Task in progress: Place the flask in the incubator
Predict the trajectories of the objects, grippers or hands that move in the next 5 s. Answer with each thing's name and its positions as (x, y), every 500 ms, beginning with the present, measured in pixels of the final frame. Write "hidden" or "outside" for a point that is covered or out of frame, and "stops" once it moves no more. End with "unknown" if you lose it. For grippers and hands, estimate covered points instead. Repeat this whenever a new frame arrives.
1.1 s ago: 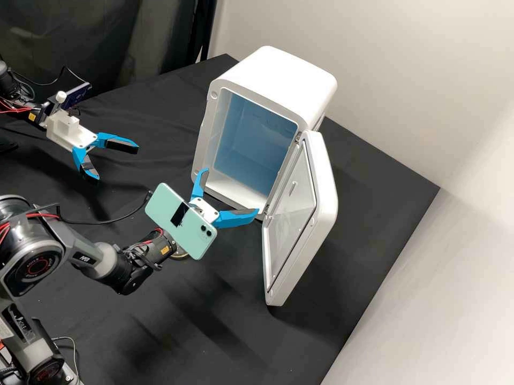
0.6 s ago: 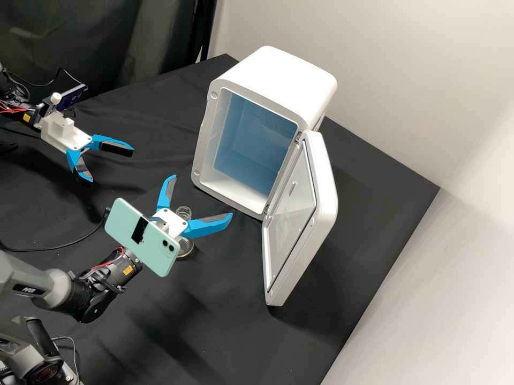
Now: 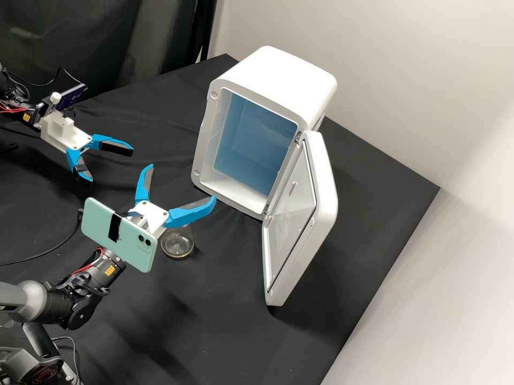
clear glass flask: (179, 234) (179, 234) (179, 234) (179, 234) (182, 233) (187, 232) stops
robot's right gripper: (184, 203) (182, 235) (190, 259) (202, 248) (205, 241) (202, 238) (200, 240) (201, 240) (201, 239) (201, 238) (214, 238)

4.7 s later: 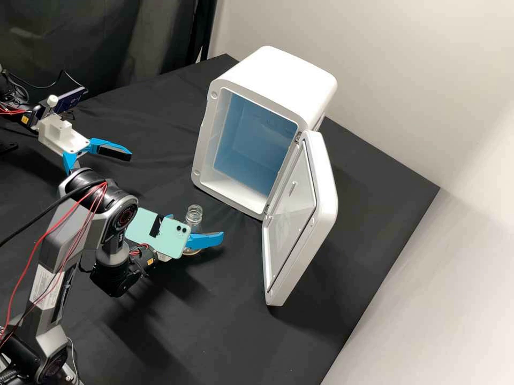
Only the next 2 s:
robot's right gripper: (200, 240) (201, 240) (201, 238) (202, 239) (216, 237)

